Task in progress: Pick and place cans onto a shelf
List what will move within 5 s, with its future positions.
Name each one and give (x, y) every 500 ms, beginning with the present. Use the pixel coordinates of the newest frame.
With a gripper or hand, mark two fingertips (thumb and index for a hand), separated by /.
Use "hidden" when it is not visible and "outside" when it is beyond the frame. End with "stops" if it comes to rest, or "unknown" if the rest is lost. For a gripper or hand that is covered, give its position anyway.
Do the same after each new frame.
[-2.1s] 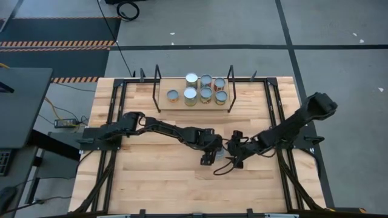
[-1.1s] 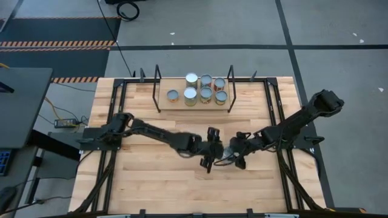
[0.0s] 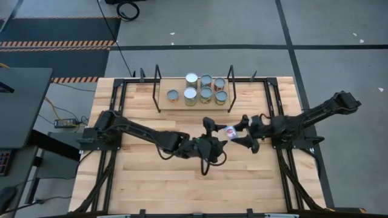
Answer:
small can with white and red label: (231, 132) (233, 128) (235, 127) (235, 126) (235, 126) (235, 125) (237, 124) (238, 123) (237, 123) (223, 117) (195, 96)
robot's left gripper: (227, 126)/(227, 141) (227, 121)/(231, 135) (230, 119)/(234, 134) (228, 126)/(231, 139) (228, 119)/(232, 134) (230, 116)/(234, 132) (234, 114)/(238, 130) (237, 115)/(239, 131) (237, 116)/(239, 129) (230, 117)/(231, 130) (185, 90)/(186, 102)
robot's right gripper: (231, 140)/(228, 131) (233, 137)/(229, 126) (234, 135)/(230, 124) (234, 133)/(230, 122) (235, 132)/(231, 121) (235, 133)/(231, 122) (237, 131)/(232, 120) (236, 132)/(231, 121) (236, 131)/(232, 119) (237, 128)/(233, 113) (234, 131)/(231, 116)

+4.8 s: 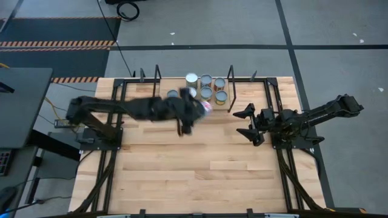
small can with white and red label: (205, 108) (181, 79) (172, 70) (173, 74) (173, 78) (172, 81) (172, 83) stops
hand on the right: outside (144, 203)/(139, 196) (148, 199)/(145, 191) (153, 193)/(153, 183) (154, 192)/(155, 182) (154, 191)/(156, 182) (156, 193)/(156, 183) (159, 196)/(157, 187) stops
robot's left gripper: (205, 103)/(205, 117) (171, 70)/(174, 81) (170, 64)/(171, 73) (172, 69)/(171, 78) (171, 75)/(170, 83) (170, 75)/(169, 83) (169, 78)/(169, 86) (172, 80)/(173, 88) stops
robot's right gripper: (237, 129)/(233, 114) (232, 130)/(230, 116) (228, 124)/(229, 111) (227, 125)/(228, 111) (227, 128)/(228, 115) stops

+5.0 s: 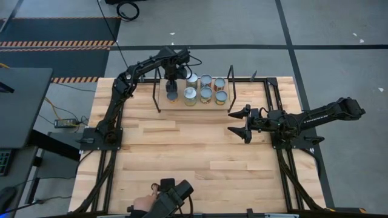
robot's left gripper: (170, 80)/(171, 90) (170, 76)/(170, 87) (176, 77)/(178, 87) (187, 104)/(187, 106) (180, 106)/(180, 107) (167, 109)/(167, 110) (158, 115)/(158, 116) (157, 119)/(157, 120) (156, 122)/(156, 123) (155, 117)/(155, 118) (153, 118)/(154, 119)
robot's right gripper: (227, 128)/(228, 115) (227, 128)/(228, 115) (229, 123)/(228, 108) (229, 122)/(228, 115) (227, 120)/(227, 117) (234, 113)/(234, 110) (240, 114)/(240, 111) (245, 116)/(245, 113) (242, 125)/(242, 121) stops

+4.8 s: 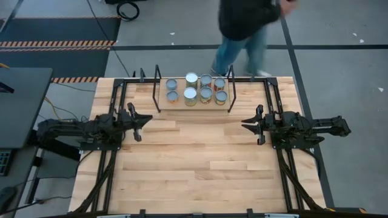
robot's left gripper: (153, 116)/(153, 117) (152, 124)/(152, 125) (152, 130)/(152, 131) stops

